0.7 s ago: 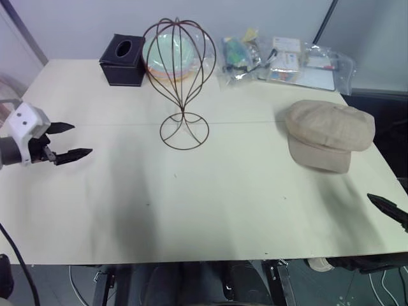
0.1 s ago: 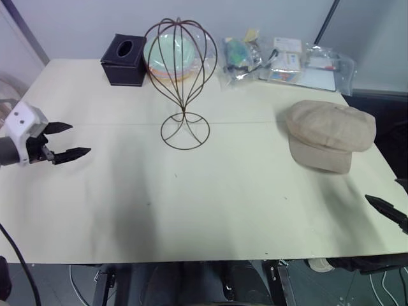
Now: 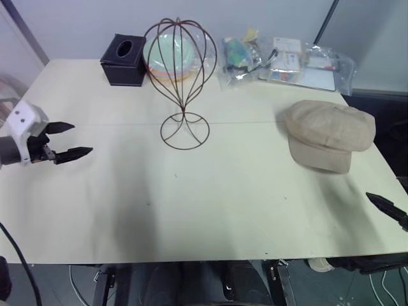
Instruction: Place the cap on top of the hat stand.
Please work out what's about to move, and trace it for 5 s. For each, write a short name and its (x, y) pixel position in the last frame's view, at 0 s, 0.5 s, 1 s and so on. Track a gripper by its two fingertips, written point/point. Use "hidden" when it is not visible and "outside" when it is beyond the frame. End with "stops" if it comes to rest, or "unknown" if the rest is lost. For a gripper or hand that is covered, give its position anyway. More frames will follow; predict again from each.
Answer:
beige cap: (328, 134) (327, 134) (326, 135) (324, 135) (299, 106) (207, 13) (170, 61) (171, 65) (171, 66) (176, 65) (179, 64)
left gripper: (75, 126)/(93, 149) (110, 129)/(125, 154) (145, 131)/(157, 159) (171, 131)/(181, 160) (146, 117)/(160, 142) (69, 90)/(94, 104) (61, 95)/(88, 110) (97, 99)/(122, 120) (148, 104)/(165, 141) (196, 99)/(198, 134) (220, 96)/(218, 119)
right gripper: (397, 178)/(365, 193) (373, 167)/(351, 181) (349, 157)/(337, 170) (329, 149)/(324, 160) (307, 119)/(304, 128) (238, 15)/(237, 22) (205, 76)/(206, 93) (213, 77)/(207, 119) (266, 96)/(250, 133) (300, 85)/(285, 118) (299, 87)/(289, 118)

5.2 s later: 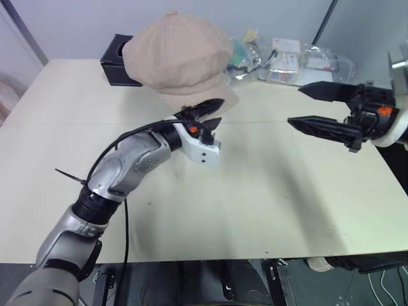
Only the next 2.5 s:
beige cap: (180, 64) (175, 53) (166, 42) (171, 55) (177, 68) (180, 75)
left gripper: (225, 100)/(222, 117) (204, 83)/(203, 97) (179, 66)/(178, 79) (166, 81)/(172, 104) (153, 96)/(166, 128) (143, 108)/(161, 147)
right gripper: (298, 89)/(287, 120) (291, 92)/(280, 123) (286, 96)/(275, 126) (285, 97)/(274, 126) stops

